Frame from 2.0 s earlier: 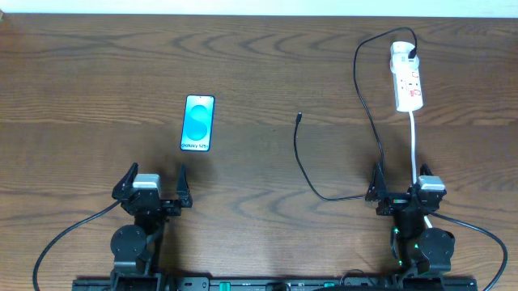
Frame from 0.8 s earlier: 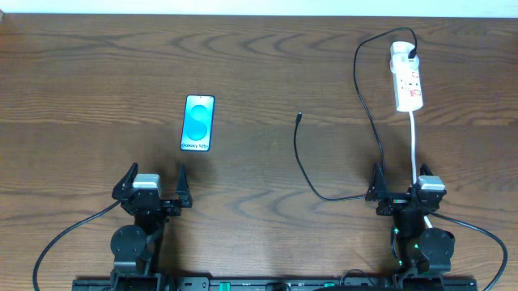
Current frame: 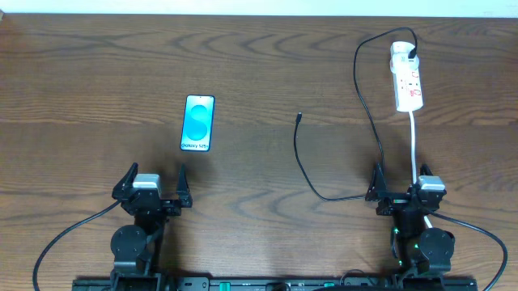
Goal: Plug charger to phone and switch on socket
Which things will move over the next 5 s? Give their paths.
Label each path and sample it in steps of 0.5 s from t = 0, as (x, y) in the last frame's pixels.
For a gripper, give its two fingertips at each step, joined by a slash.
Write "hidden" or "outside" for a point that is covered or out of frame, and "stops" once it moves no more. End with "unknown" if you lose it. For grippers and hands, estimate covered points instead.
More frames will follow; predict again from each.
robot's left gripper: (137, 164)/(182, 166) (137, 164)/(182, 166) (137, 164)/(182, 166) (137, 164)/(182, 166) (138, 165)/(182, 167) (132, 137)/(179, 140) (144, 100)/(189, 103) (162, 94)/(202, 93) (177, 112)/(213, 111) (181, 115)/(216, 117) (182, 114)/(217, 118)

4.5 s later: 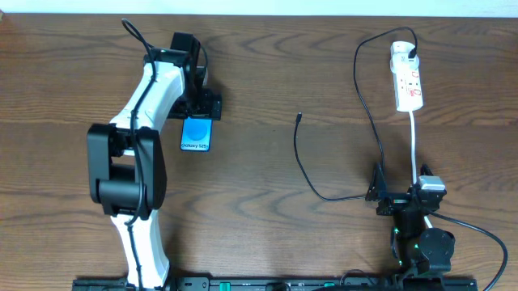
blue-screen smartphone: (197, 123) (197, 123) (197, 123) (197, 123) (197, 123) (197, 123) (198, 122) (197, 120) (212, 131) (237, 140) (250, 139)
robot's left gripper: (181, 115)/(216, 117) (182, 114)/(217, 118) (182, 116)/(216, 118) (182, 119)/(216, 122) (186, 120)/(211, 121) (186, 120)/(211, 121) (186, 122)/(211, 119) (182, 118)/(207, 106) (203, 143)/(223, 123) (233, 157)/(248, 131) (244, 156)/(257, 127)

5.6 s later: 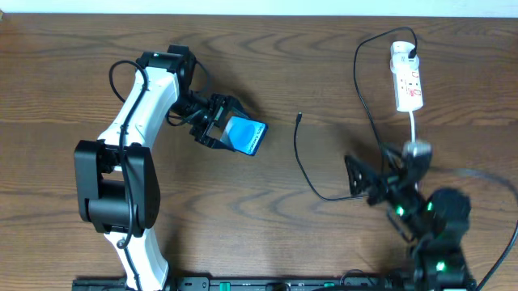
blue-screen smartphone: (241, 134) (240, 129) (248, 130) (256, 135) (260, 140) (257, 146) (265, 145) (265, 145) (263, 152) (271, 141) (282, 122)
robot's left gripper: (235, 147)/(249, 120) (229, 141)/(240, 114) (243, 145)/(254, 120) (244, 146)/(254, 121) (243, 155)/(256, 131) (244, 157)/(257, 133) (256, 156)/(270, 132) (256, 157)/(270, 132) (263, 141)/(264, 139) (257, 137)/(258, 135) (239, 103)/(240, 102)
robot's right gripper: (345, 153)/(378, 144) (322, 122)/(340, 117) (288, 126)/(302, 130) (270, 135)/(284, 141) (262, 143)/(276, 148) (259, 143)/(272, 147) (259, 141)/(269, 145) (262, 142)/(266, 144) (263, 149)/(263, 149) (266, 143)/(266, 143) (293, 115)/(293, 115)

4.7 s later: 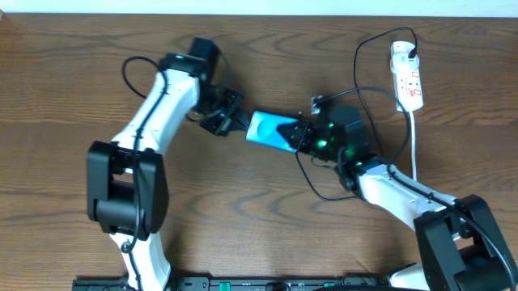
blue-screen smartphone: (277, 132) (285, 115) (291, 101) (292, 94) (294, 73) (300, 53) (308, 52) (309, 52) (293, 54) (289, 55) (285, 56)
robot's left gripper: (245, 127)/(246, 126) (247, 97)/(247, 95) (262, 103)/(264, 99) (252, 109)/(267, 87) (256, 80)/(269, 64) (250, 75)/(264, 55) (263, 76)/(277, 57) (271, 73)/(282, 51) (272, 64)/(282, 43) (272, 59)/(284, 39) (273, 52)/(283, 37)
robot's right gripper: (279, 127)/(280, 127) (295, 104)/(295, 104) (295, 97)/(295, 98) (299, 95)/(299, 95) (299, 72)/(299, 72) (310, 51)/(310, 52) (316, 51)/(316, 51) (313, 51)/(314, 51) (297, 54)/(297, 54) (288, 60)/(288, 60) (289, 56)/(289, 57)

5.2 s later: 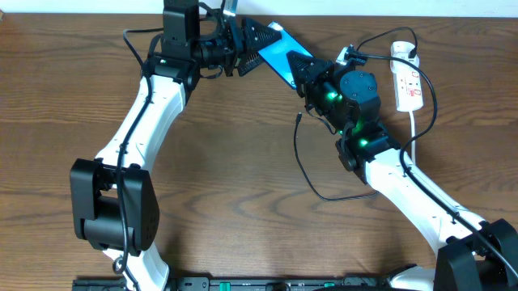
blue-screen smartphone: (285, 56) (274, 56) (277, 54) (278, 54) (279, 53) (281, 53) (289, 46) (294, 44) (292, 43) (290, 40) (289, 39)
robot's left gripper: (272, 51)/(282, 35) (269, 30)/(275, 17) (273, 30)/(277, 13) (275, 33)/(278, 15) (276, 32)/(281, 16) (277, 33)/(282, 18) (279, 36)/(283, 21) (284, 46)/(288, 31) (298, 52)/(303, 38) (298, 47)/(303, 38) (298, 45)/(301, 39)
robot's right gripper: (287, 57)/(287, 58) (277, 58)/(277, 58) (281, 53)/(281, 53) (284, 50)/(284, 50) (282, 49)/(282, 49) (283, 48)/(283, 48) (287, 48)/(287, 48) (304, 41)/(304, 42) (292, 45)/(292, 45) stops

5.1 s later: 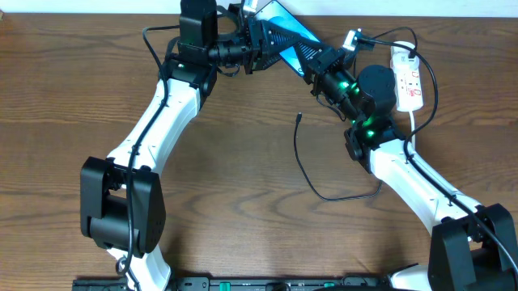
blue-screen smartphone: (289, 39) (287, 39) (280, 55) (283, 51) (286, 48) (292, 45) (291, 46) (284, 47) (281, 48) stops
robot's left gripper: (298, 45)/(301, 39) (294, 44)/(297, 39) (275, 35)/(281, 21) (275, 36)/(280, 23) (280, 39)/(285, 23) (276, 39)/(281, 22) (278, 42)/(284, 28) (280, 48)/(284, 33) (279, 47)/(283, 33) (280, 45)/(282, 33) (278, 40)/(280, 34)
robot's right gripper: (292, 42)/(292, 42) (290, 43)/(290, 44) (280, 54)/(280, 54) (281, 53)/(281, 54) (289, 49)/(289, 49) (299, 48)/(299, 48) (293, 47)/(293, 47) (284, 51)/(284, 51) (281, 53)/(281, 53) stops

